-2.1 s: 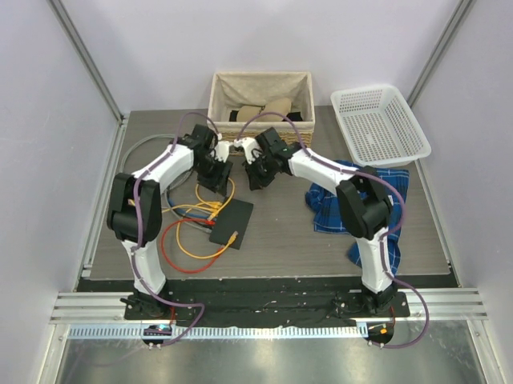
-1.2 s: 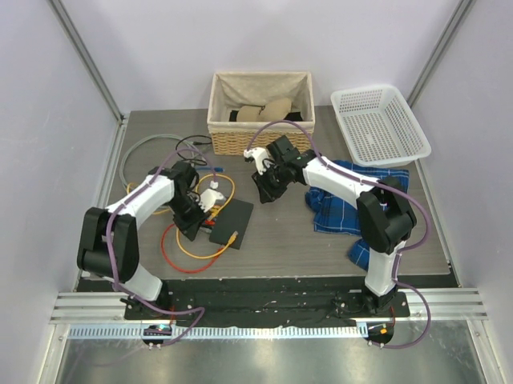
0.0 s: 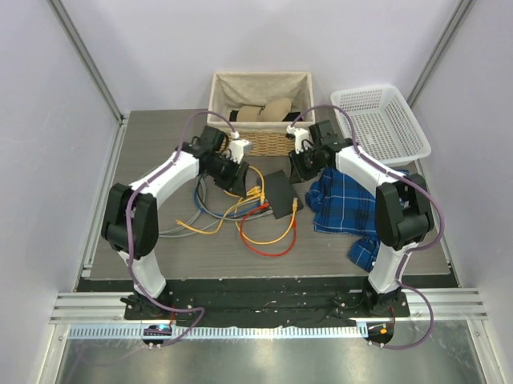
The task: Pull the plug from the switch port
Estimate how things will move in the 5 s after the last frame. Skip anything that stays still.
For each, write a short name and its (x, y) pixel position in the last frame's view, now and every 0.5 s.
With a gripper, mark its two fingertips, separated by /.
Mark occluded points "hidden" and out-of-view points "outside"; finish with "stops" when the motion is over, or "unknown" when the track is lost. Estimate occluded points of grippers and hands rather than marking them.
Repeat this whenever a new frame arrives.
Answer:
robot's left gripper: (239, 192)/(247, 196) (247, 187)/(255, 186) (256, 186)/(261, 184) (257, 186)/(261, 185) (257, 186)/(260, 185) (258, 186)/(260, 186) (258, 187)/(259, 187) (253, 190)/(253, 190) (250, 195)/(250, 195) (237, 190)/(240, 191) (227, 205)/(229, 205)
robot's right gripper: (291, 181)/(293, 181) (286, 190)/(286, 190) (283, 190)/(283, 190) (282, 190)/(282, 190) (281, 190)/(281, 190) (278, 190)/(279, 190) stops

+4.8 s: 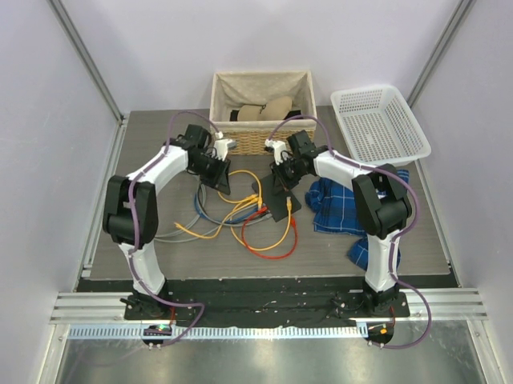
red ethernet cable: (269, 234) (269, 234) (269, 234) (269, 234) (264, 233) (256, 233) stops
yellow ethernet cable: (261, 225) (261, 225) (261, 225) (261, 225) (236, 210) (221, 201) (228, 205) stops
blue ethernet cable: (224, 199) (224, 199) (224, 199) (224, 199) (220, 197) (213, 194) stops
long grey cable: (186, 206) (186, 206) (186, 206) (186, 206) (181, 206) (174, 207) stops
robot's left gripper: (228, 192)/(230, 193) (232, 208)/(236, 209) (234, 207)/(239, 208) (234, 207)/(234, 207) (187, 196)/(187, 196) (198, 157)/(206, 163) (237, 179)/(245, 185) (242, 187)/(250, 191) (245, 191)/(252, 192) (250, 191)/(254, 191) (251, 192)/(256, 191)

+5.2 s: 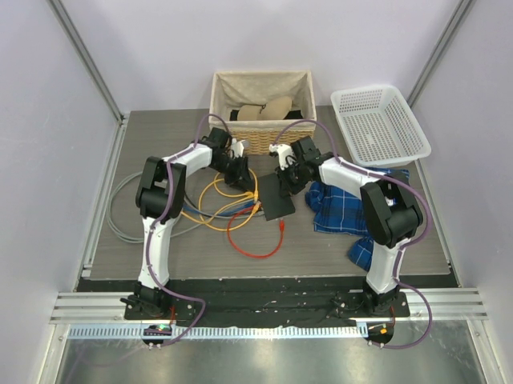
wicker basket: (263, 111) (263, 111) (263, 111) (263, 111) (263, 111) (263, 111) (252, 116) (250, 118) (258, 116) stops
yellow ethernet cable: (235, 183) (236, 184) (236, 184) (237, 185) (237, 189) (221, 190) (195, 186) (187, 185) stops
robot's left gripper: (253, 192)/(255, 191) (254, 191)/(254, 191) (255, 192)/(255, 192) (255, 194)/(255, 194) (254, 196)/(254, 196) (232, 195)/(233, 195) (205, 174)/(205, 175) (201, 175)/(208, 175) (242, 155)/(246, 156) (241, 186)/(248, 188) (246, 195)/(254, 194)

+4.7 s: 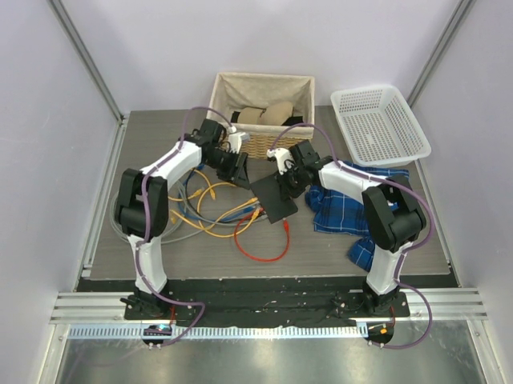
robot's left gripper: (242, 185)/(250, 187) (247, 196)/(254, 196) (252, 198)/(256, 196) (254, 199)/(257, 198) (256, 199)/(256, 199) (256, 199)/(256, 199) (255, 199)/(255, 199) (248, 198)/(254, 196) (255, 201)/(259, 200) stops

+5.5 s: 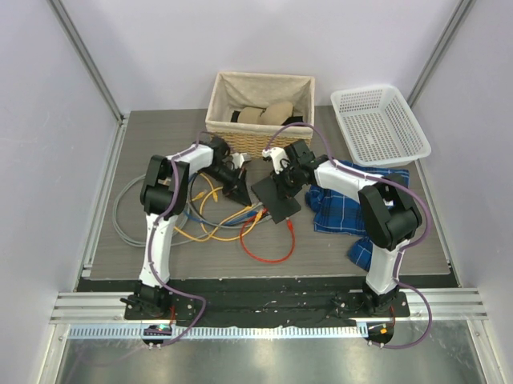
wicker basket: (261, 114) (258, 113) (248, 122) (252, 121) (266, 114) stops
yellow ethernet cable: (211, 224) (197, 218) (181, 216) stops
robot's left gripper: (251, 206)/(251, 205) (228, 184)/(228, 184) (197, 169)/(204, 171) (237, 163)/(243, 165) (248, 172)/(257, 175) (248, 192)/(256, 193) (256, 204)/(262, 204) (260, 205)/(266, 204) stops

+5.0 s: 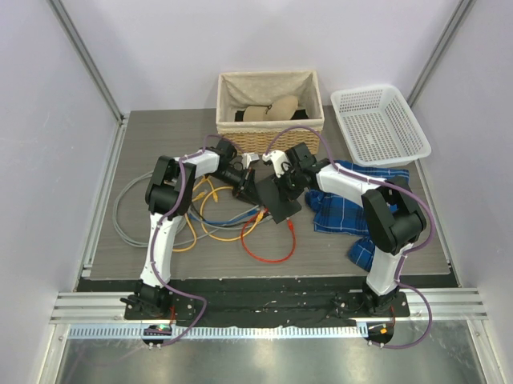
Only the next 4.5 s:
yellow ethernet cable: (191, 186) (191, 186) (190, 187) (189, 189) (185, 193) stops
yellow ethernet cable: (231, 213) (231, 213) (230, 214) (229, 216) (209, 222) (205, 214) stops
yellow ethernet cable: (184, 216) (184, 216) (183, 216) (183, 217) (174, 221) (172, 214) stops
blue ethernet cable: (217, 198) (217, 198) (217, 199) (216, 200) (207, 204) (204, 199) stops
long grey cable: (176, 210) (176, 210) (176, 210) (176, 210) (164, 210) (159, 208) stops
robot's left gripper: (261, 205)/(262, 205) (260, 205)/(261, 205) (259, 206)/(260, 205) (259, 208)/(260, 207) (223, 195)/(224, 195) (194, 166)/(204, 170) (219, 164)/(232, 168) (241, 194)/(251, 195) (253, 208)/(260, 206) (260, 212)/(267, 210)

